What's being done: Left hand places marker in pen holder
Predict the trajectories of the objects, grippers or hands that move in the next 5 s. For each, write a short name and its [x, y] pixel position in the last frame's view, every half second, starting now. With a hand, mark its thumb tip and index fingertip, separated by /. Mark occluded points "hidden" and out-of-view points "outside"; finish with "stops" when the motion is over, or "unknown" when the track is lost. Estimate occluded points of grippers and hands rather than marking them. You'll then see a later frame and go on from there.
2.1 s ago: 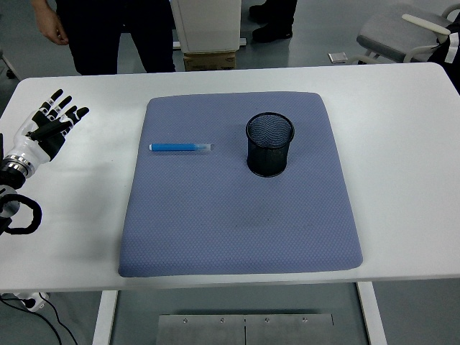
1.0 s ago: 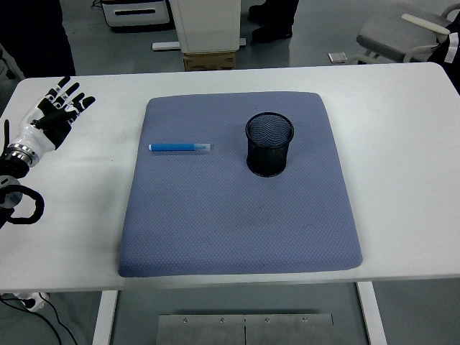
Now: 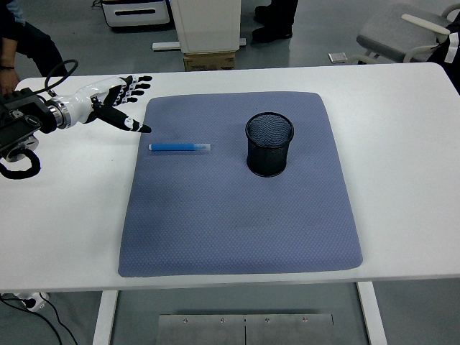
left robot hand: [152, 131]/[152, 78] [158, 150]/[176, 97] [175, 166]/[205, 118] [183, 169]/[214, 122] [176, 167]/[209, 121] [174, 166]/[206, 127] [178, 163]/[200, 142] [180, 161]/[197, 149] [183, 160]/[197, 151] [182, 160]/[195, 154] [182, 158]/[194, 155]

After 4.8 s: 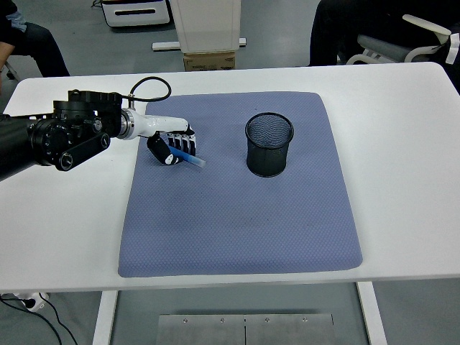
blue marker: [178, 153] [180, 150] [177, 142] [178, 142] [178, 147] stops
left robot hand: [182, 160]/[194, 155] [182, 157]/[194, 154] [183, 148]/[194, 148] [186, 147]/[200, 142] [185, 153]/[199, 146] [183, 154]/[196, 149] [183, 156]/[195, 151] [182, 158]/[194, 154] stops

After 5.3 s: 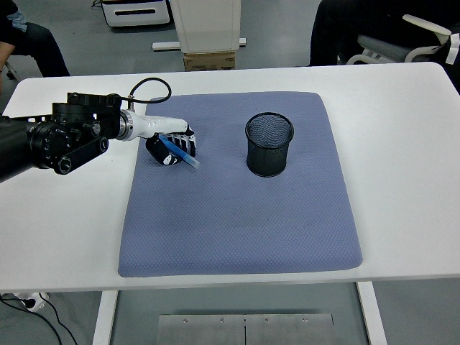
blue marker: [178, 151] [178, 151] [178, 150] [179, 150] [180, 149] [180, 149] [180, 149] [179, 150] [178, 148] [182, 128] [196, 106]
left robot hand: [181, 159]/[193, 156] [181, 159]/[193, 155] [181, 159]/[195, 154] [182, 157]/[197, 152] [185, 156]/[199, 151] [186, 157]/[199, 153] [185, 158]/[198, 155] [185, 158]/[196, 156] [185, 154]/[195, 152] [191, 135]/[201, 132] [205, 112]/[216, 108]

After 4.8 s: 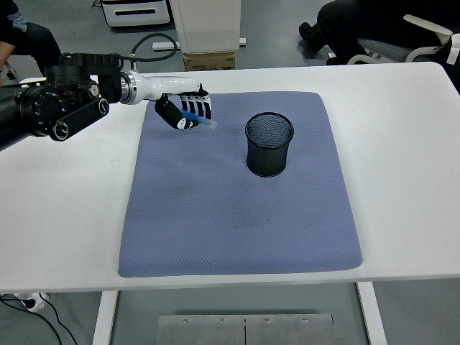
blue marker: [190, 116] [207, 90] [251, 83] [294, 86] [310, 107] [303, 118] [300, 121] [272, 142] stops
left robot hand: [198, 123]/[209, 119] [216, 95]/[226, 90] [260, 88]/[272, 80] [302, 90]/[314, 80] [318, 113]/[330, 105] [311, 124]/[322, 115] [310, 127]/[320, 117] [307, 131]/[323, 99] [270, 93]/[275, 34] [192, 79]/[171, 31] [124, 98]/[122, 69]

